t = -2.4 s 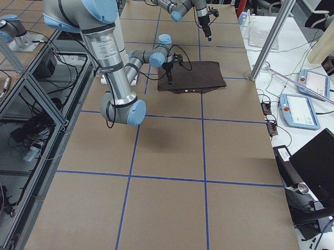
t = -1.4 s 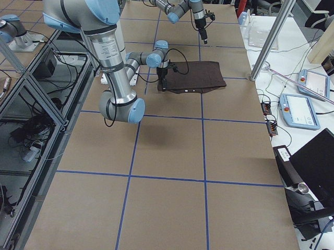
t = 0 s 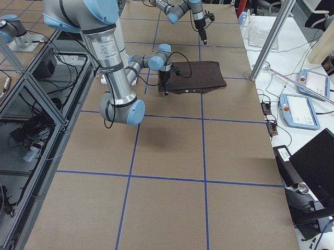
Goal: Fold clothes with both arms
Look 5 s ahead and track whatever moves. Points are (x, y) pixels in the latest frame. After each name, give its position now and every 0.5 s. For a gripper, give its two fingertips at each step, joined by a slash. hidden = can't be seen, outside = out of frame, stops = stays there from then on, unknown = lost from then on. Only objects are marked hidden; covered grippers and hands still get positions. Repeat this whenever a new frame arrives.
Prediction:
robot's left gripper: (202, 41)/(205, 45) (202, 42)/(205, 46) (202, 42)/(204, 45) (202, 42)/(204, 45) (202, 41)/(204, 45) (202, 42)/(204, 46) (202, 42)/(204, 46) (202, 42)/(204, 45) (202, 42)/(204, 45) (201, 39)/(203, 42) (199, 31)/(200, 33)
robot's right gripper: (163, 89)/(166, 95) (164, 93)/(167, 100) (167, 94)/(170, 101) (181, 81)/(184, 88) (190, 79)/(193, 86) (193, 83)/(196, 90) (195, 87)/(199, 94) (198, 90)/(201, 97) (203, 96)/(207, 103) (207, 93)/(212, 100) (206, 87)/(210, 94)

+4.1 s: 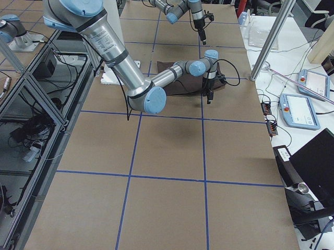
robot's left gripper: (202, 41)/(204, 45) (200, 38)/(202, 41) (199, 30)/(200, 32) (200, 28)/(201, 30) (201, 27)/(202, 29) (202, 26)/(203, 28) (202, 26)/(203, 28) (202, 26)/(203, 28) (190, 29)/(193, 30) (173, 44)/(178, 47) (159, 57)/(165, 60)
robot's right gripper: (204, 97)/(208, 104) (208, 91)/(212, 98) (205, 86)/(209, 94) (203, 82)/(207, 90) (204, 86)/(208, 93) (204, 87)/(208, 95) (210, 93)/(214, 101) (219, 100)/(225, 108) (213, 85)/(218, 94) (194, 74)/(196, 85) (187, 71)/(188, 82)

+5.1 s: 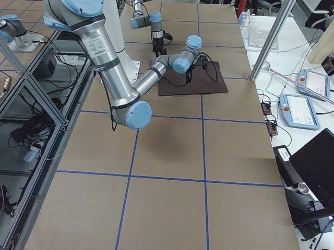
robot's right gripper: (186, 71)/(187, 82) (186, 71)/(187, 82) (186, 71)/(186, 82) (185, 72)/(186, 82) (185, 72)/(186, 83) (181, 72)/(178, 83) (171, 78)/(165, 86) (165, 83)/(158, 90) (164, 84)/(158, 92) (164, 86)/(158, 93) (164, 87)/(157, 94)

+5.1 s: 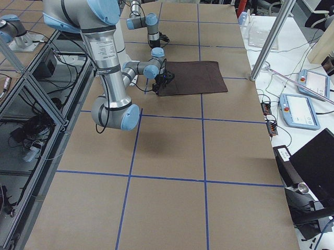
dark brown garment: (191, 79) (191, 79) (191, 79) (191, 79) (188, 78) (186, 78) (183, 77) (181, 77) (183, 76) (188, 75) (190, 75)
robot's left gripper: (158, 63)/(158, 63) (158, 63)/(158, 63) (158, 63)/(159, 63) (159, 63)/(159, 63) (159, 62)/(159, 62) (158, 59)/(158, 59) (149, 55)/(149, 55) (146, 53)/(146, 53) (163, 51)/(163, 51) (180, 54)/(180, 54) (203, 53)/(205, 53)
robot's right gripper: (164, 87)/(157, 94) (163, 88)/(158, 93) (163, 87)/(158, 93) (162, 89)/(160, 90) (162, 86)/(162, 87) (161, 80)/(161, 81) (151, 75)/(151, 76) (152, 76)/(152, 76) (172, 75)/(171, 75) (190, 75)/(190, 76) (210, 76)/(208, 78)

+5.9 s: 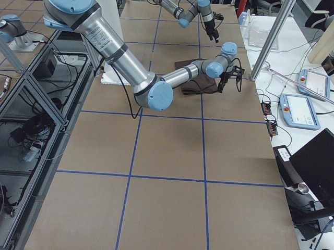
robot's left gripper: (211, 41)/(216, 43) (204, 17)/(205, 21) outside/(195, 3) outside/(189, 1) outside/(182, 2) outside outside stops
robot's right gripper: (225, 83)/(220, 93) (225, 116)/(225, 129) (207, 153)/(208, 171) (196, 163)/(197, 182) (189, 163)/(189, 182) (187, 159)/(186, 178) (184, 152)/(183, 171) (182, 151)/(181, 170) stops

